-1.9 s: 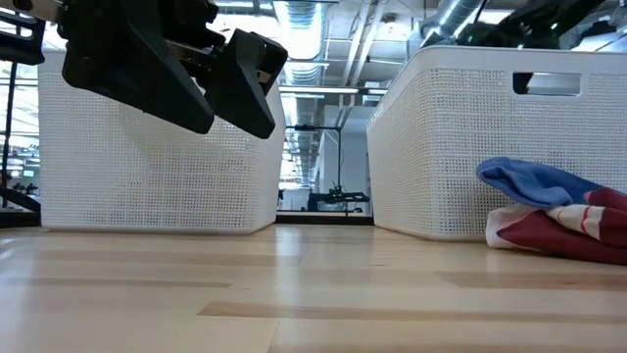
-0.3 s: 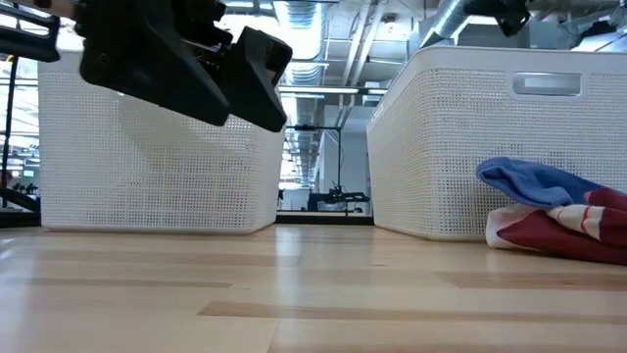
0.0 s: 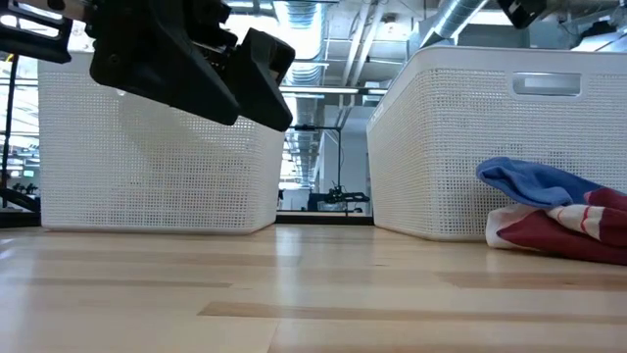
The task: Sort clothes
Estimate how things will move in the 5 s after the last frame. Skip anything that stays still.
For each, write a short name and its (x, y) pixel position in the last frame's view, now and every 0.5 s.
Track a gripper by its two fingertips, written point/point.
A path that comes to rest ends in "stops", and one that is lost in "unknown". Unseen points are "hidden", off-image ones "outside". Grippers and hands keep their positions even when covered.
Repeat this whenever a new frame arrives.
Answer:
blue sock: (544, 183) (544, 183) (544, 183) (542, 184) (534, 183) (520, 180) (495, 166) (462, 145) (429, 124) (410, 109) (399, 98)
beige striped sock: (586, 217) (586, 217) (586, 217) (586, 217) (581, 216) (572, 212) (554, 204) (529, 193) (505, 181) (499, 179) (505, 183)
maroon and coral sock: (578, 239) (578, 239) (578, 239) (578, 239) (573, 240) (564, 242) (568, 243) (580, 244) (593, 245) (598, 246) (598, 246)
white sock: (514, 226) (514, 226) (514, 226) (514, 226) (508, 226) (496, 226) (506, 232) (530, 242) (554, 251) (563, 255) (563, 255)
robot's left gripper: (280, 121)/(230, 117) (290, 117)/(245, 112) (302, 116)/(262, 111) (303, 113)/(263, 109) (303, 113)/(263, 110) (302, 114)/(262, 110) (303, 114)/(263, 110) (322, 88)/(287, 81) (367, 119)/(345, 119) (391, 97)/(385, 96) (385, 93)/(384, 93)
robot's right gripper: outside outside/(537, 7) (606, 115)/(568, 130) (568, 176)/(550, 165) (556, 210)/(543, 191) (535, 207)/(533, 203) (491, 131)/(491, 131) (469, 107)/(469, 107) (463, 109)/(462, 109) (464, 109)/(463, 109) (471, 116)/(468, 116)

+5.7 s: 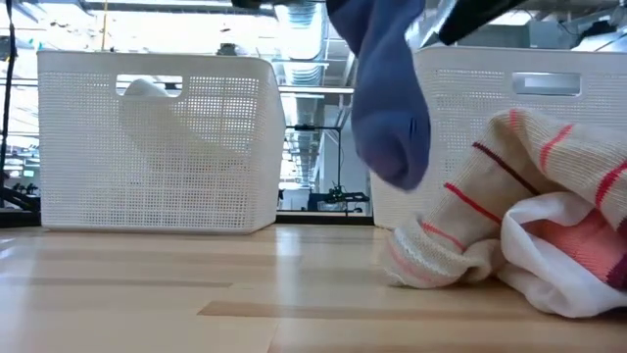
blue sock: (384, 83) (376, 57) (374, 57) (395, 31) (411, 10) hidden hidden (238, 22) (235, 42) hidden hidden
robot's left gripper: outside outside outside outside outside (199, 74)/(158, 77) (149, 92)/(91, 91) (89, 83)/outside (53, 111)/outside (67, 89)/outside (114, 30)/outside
robot's right gripper: (455, 14)/(432, 38) outside/(379, 15) (348, 16)/(349, 17) outside outside outside outside outside (226, 52)/(227, 52) (230, 32)/(238, 45) outside

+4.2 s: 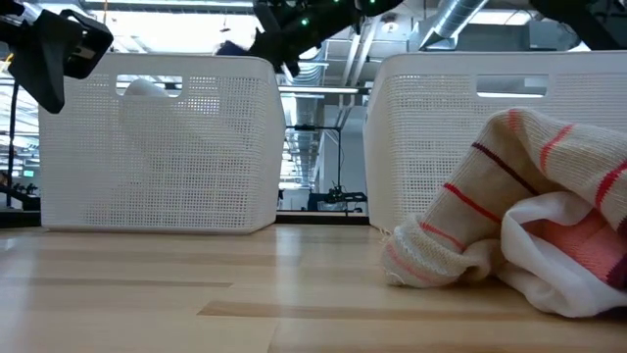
beige striped sock: (514, 188) (514, 188) (514, 188) (514, 188) (514, 188) (514, 188) (457, 191) (436, 191) (384, 191) (322, 191) (262, 191)
maroon and coral sock: (598, 247) (598, 247) (598, 247) (598, 247) (598, 247) (598, 247) (565, 268) (551, 273) (512, 272) (467, 271) (419, 269)
white sock: (563, 255) (563, 255) (563, 255) (563, 255) (563, 255) (563, 255) (490, 255) (466, 255) (410, 253) (343, 252) (282, 248)
robot's left gripper: (54, 107)/outside (77, 69)/outside (142, 5)/outside outside (219, 22)/(146, 10) (253, 59)/(204, 52) (241, 87)/(190, 85) (223, 90)/(157, 80) (220, 96)/(154, 90) (221, 95)/(155, 88) (209, 118)/(142, 115)
robot's right gripper: (232, 69)/(235, 72) outside/(244, 6) outside outside outside outside outside/(569, 243) (436, 175)/(425, 191) (596, 179)/(534, 188) (583, 284)/(526, 260) (446, 256)/(426, 243)

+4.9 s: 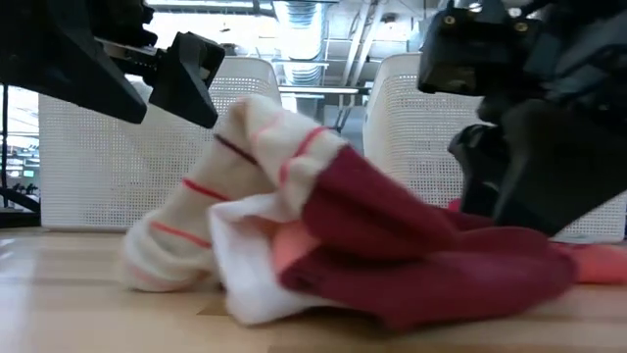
beige striped sock: (272, 191) (218, 191) (208, 191) stops
maroon and coral sock: (431, 271) (370, 262) (358, 261) stops
maroon sock with tag: (451, 218) (389, 212) (377, 212) stops
white sock: (289, 250) (252, 240) (245, 238) stops
robot's left gripper: (208, 120)/(141, 117) (221, 95)/(154, 88) (215, 94)/(116, 77) (207, 102)/(94, 74) (223, 146)/(144, 145) (218, 156)/(139, 158) (218, 156)/(139, 158) (218, 156)/(139, 157) (215, 161)/(142, 150) (230, 163)/(172, 157) (179, 96)/(47, 42)
robot's right gripper: (472, 267)/(446, 251) (376, 221)/(371, 217) (383, 158)/(367, 165) (390, 158)/(371, 163) (394, 158)/(373, 163) (400, 154)/(381, 164) (408, 149)/(385, 161) (408, 150)/(386, 162) (421, 147)/(395, 161) (420, 145)/(397, 162) (429, 142)/(403, 161)

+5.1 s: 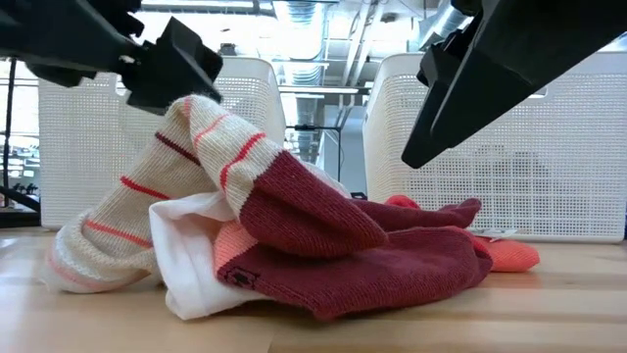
beige striped sock: (208, 191) (211, 191) (211, 193) (208, 149) (181, 18) hidden hidden (183, 22) (181, 56) (168, 86) hidden
robot's left gripper: (201, 100)/(99, 58) (253, 158)/(184, 158) (224, 169)/(217, 171) (225, 125)/(225, 125) outside outside outside (190, 6)/(190, 6) (192, 45)/(192, 45) (200, 74)/(200, 74) (196, 111)/(196, 111)
robot's right gripper: (429, 142)/(403, 161) (427, 141)/(401, 160) (441, 140)/(410, 160) (452, 139)/(415, 159) (452, 138)/(416, 156) (456, 144)/(418, 158) (451, 151)/(416, 162) (433, 154)/(406, 164) (421, 153)/(399, 162) (429, 150)/(404, 161) (423, 149)/(400, 157)

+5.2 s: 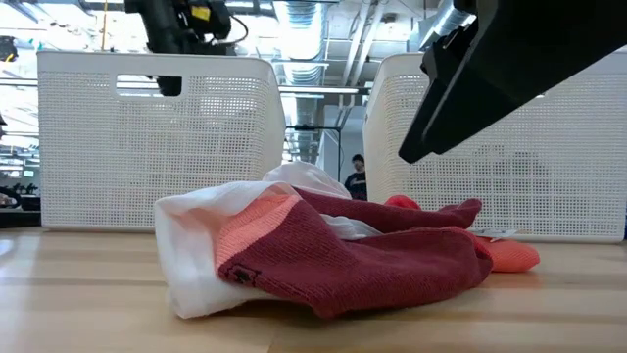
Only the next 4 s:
maroon sock with tag: (377, 213) (377, 213) (377, 213) (369, 200) (331, 138) (292, 75) (275, 55) (279, 58) (279, 71)
robot's left gripper: (197, 130)/(196, 130) (197, 147)/(194, 145) (208, 70)/(203, 64) (182, 0)/outside outside outside (194, 9)/outside (228, 38)/(184, 3) outside
robot's right gripper: (419, 149)/(398, 156) (382, 204)/(372, 193) (368, 215)/(362, 202) (356, 216)/(354, 212) (333, 185)/(333, 185) (269, 39)/(269, 39) (258, 23)/(258, 23) (258, 24)/(259, 24) (269, 34)/(270, 35)

